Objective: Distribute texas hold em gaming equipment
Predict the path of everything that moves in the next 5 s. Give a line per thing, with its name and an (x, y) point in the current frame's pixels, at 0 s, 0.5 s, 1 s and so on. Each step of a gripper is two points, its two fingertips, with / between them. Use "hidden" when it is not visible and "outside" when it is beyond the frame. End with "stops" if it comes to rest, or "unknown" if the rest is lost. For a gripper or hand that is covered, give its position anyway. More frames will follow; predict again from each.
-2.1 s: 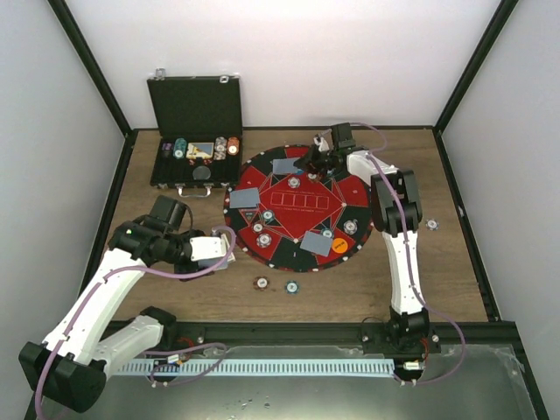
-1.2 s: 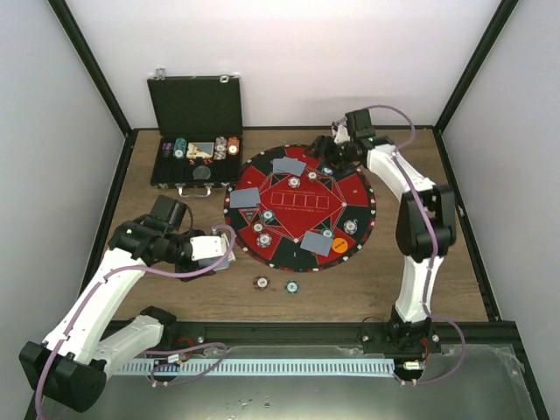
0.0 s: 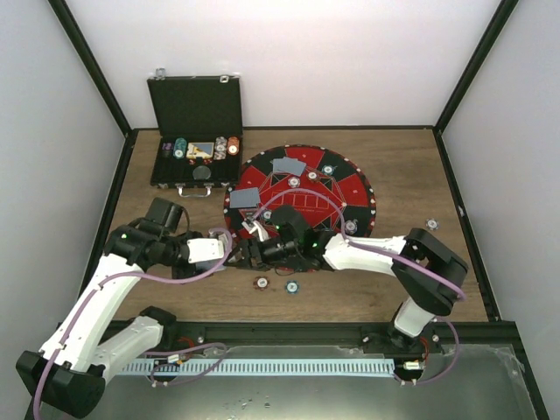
blue-backed playing card: (213, 257) (213, 257) (213, 257) (213, 257) (215, 257) (222, 256) (225, 257) (250, 253) (291, 244) (316, 241) (318, 240)
robot's right gripper: (223, 263)/(235, 266) (228, 261)/(240, 264) (218, 259)/(229, 262) (207, 263)/(218, 266) (204, 262)/(213, 266) (219, 256)/(225, 259) (225, 257)/(230, 260) (231, 258)/(231, 258) (292, 241)/(292, 241) (322, 251)/(322, 251) (324, 247)/(324, 247)

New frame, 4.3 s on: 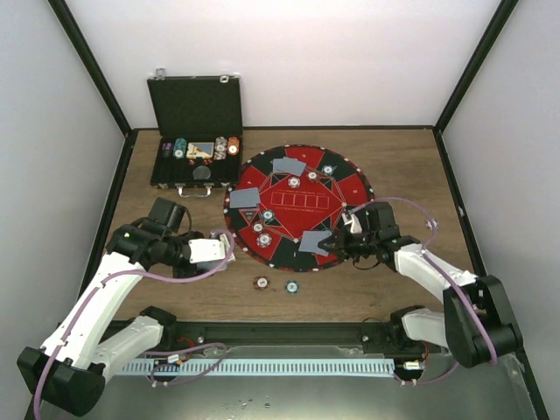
black-suit number card: (213, 257) (213, 257) (213, 257) (213, 257) (213, 257) (213, 257) (213, 257) (215, 257) (224, 259) stops
robot's right gripper: (319, 245)/(319, 245) (324, 253)/(324, 253) (328, 239)/(328, 239) (333, 243)/(341, 249) (318, 227)/(334, 236) (229, 258)/(244, 263) (212, 258)/(222, 263) (208, 262)/(216, 268) (222, 259)/(227, 264) (232, 259)/(234, 261) (227, 262)/(227, 263)

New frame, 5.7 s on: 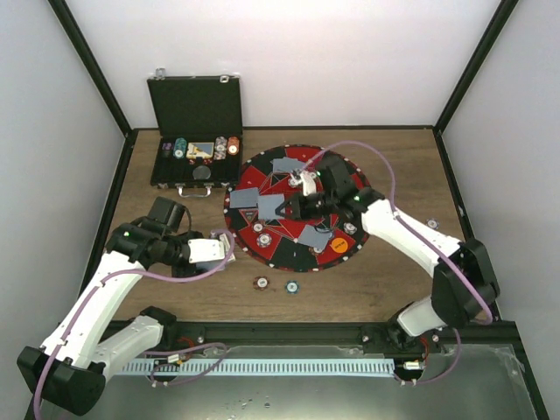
black-suit number card: (271, 207) hidden hidden hidden (284, 200) stops
robot's right gripper: (276, 212)/(276, 212) (292, 182)/(292, 182) (289, 197)/(290, 195) (282, 216)/(290, 202) (255, 195)/(284, 179) (237, 253)/(254, 252) (221, 261)/(232, 264) (209, 261)/(217, 264) (214, 261)/(220, 263) (221, 257)/(227, 259) (205, 266)/(213, 269)

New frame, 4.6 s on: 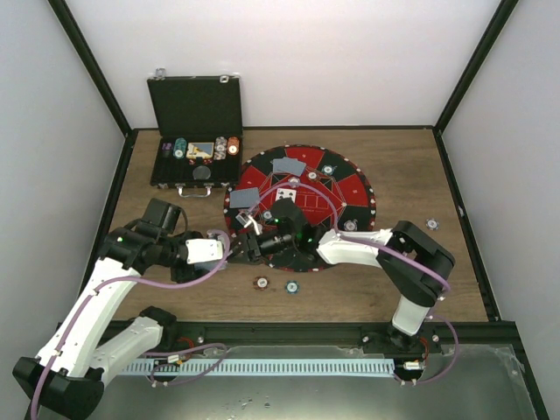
red hearts number card: (213, 258) (213, 258) (215, 258) (220, 259) (227, 254) (251, 220) (277, 178) hidden hidden hidden (287, 207)
robot's right gripper: (221, 258)/(227, 260) (204, 266)/(211, 269) (217, 259)/(222, 262) (221, 257)/(226, 259) (226, 257)/(226, 257) (264, 223)/(264, 223) (285, 183)/(285, 183) (288, 201)/(288, 201) (285, 225)/(299, 201) (266, 201)/(296, 189) (231, 256)/(247, 255)

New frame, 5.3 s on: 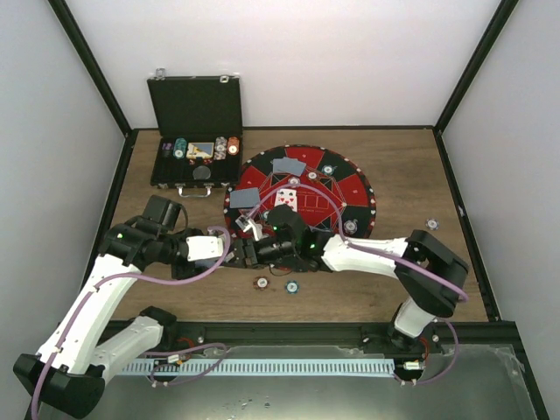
court playing card: (213, 255) (216, 256) (219, 257) (223, 257) (231, 251) (268, 201) (287, 185) (292, 194) (298, 203) stops
robot's right gripper: (217, 263)/(228, 264) (208, 261)/(218, 265) (216, 256)/(223, 260) (223, 255)/(225, 255) (231, 253)/(231, 253) (269, 208)/(269, 208) (302, 183)/(302, 183) (300, 199)/(301, 197) (289, 216)/(308, 199) (255, 213)/(278, 209) (218, 248)/(235, 250)

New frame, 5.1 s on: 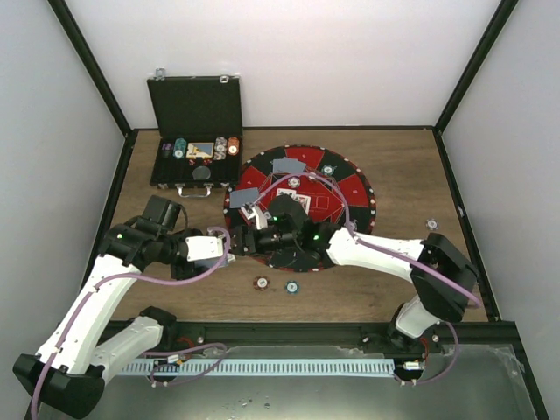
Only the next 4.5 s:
blue-backed playing card: (213, 256) (213, 256) (214, 256) (221, 255) (223, 255) (234, 247) (296, 196) (316, 192) (323, 194) (325, 195)
robot's right gripper: (216, 248)/(232, 251) (206, 259)/(219, 263) (206, 256)/(216, 262) (215, 253)/(224, 258) (226, 248)/(231, 251) (233, 249)/(233, 249) (306, 195)/(306, 195) (323, 187)/(323, 187) (334, 195)/(336, 196) (334, 178)/(349, 186)

